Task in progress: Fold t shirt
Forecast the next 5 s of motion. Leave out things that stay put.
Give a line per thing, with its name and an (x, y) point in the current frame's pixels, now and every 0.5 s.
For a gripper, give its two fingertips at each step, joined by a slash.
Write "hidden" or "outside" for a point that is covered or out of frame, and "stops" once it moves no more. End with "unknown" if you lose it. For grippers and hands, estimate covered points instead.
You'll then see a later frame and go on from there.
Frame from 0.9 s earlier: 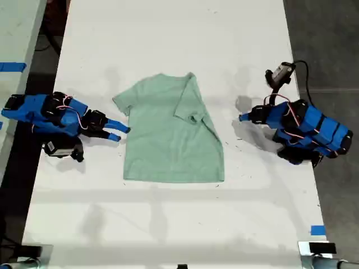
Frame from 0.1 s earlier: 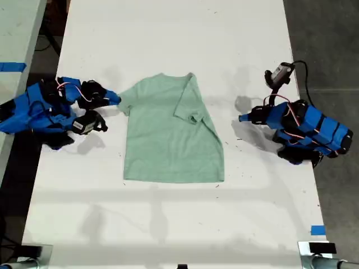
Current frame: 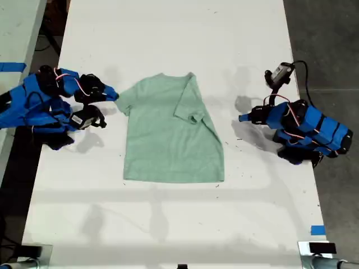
robot's left gripper: (118, 97)/(118, 97) (121, 90)/(131, 87) (116, 94)/(125, 91) (119, 99)/(120, 99) (141, 88)/(141, 88) (166, 109)/(170, 109) (160, 95)/(167, 94) (126, 93)/(126, 92) (125, 120)/(127, 116) (125, 126)/(128, 122) (125, 126)/(128, 122)

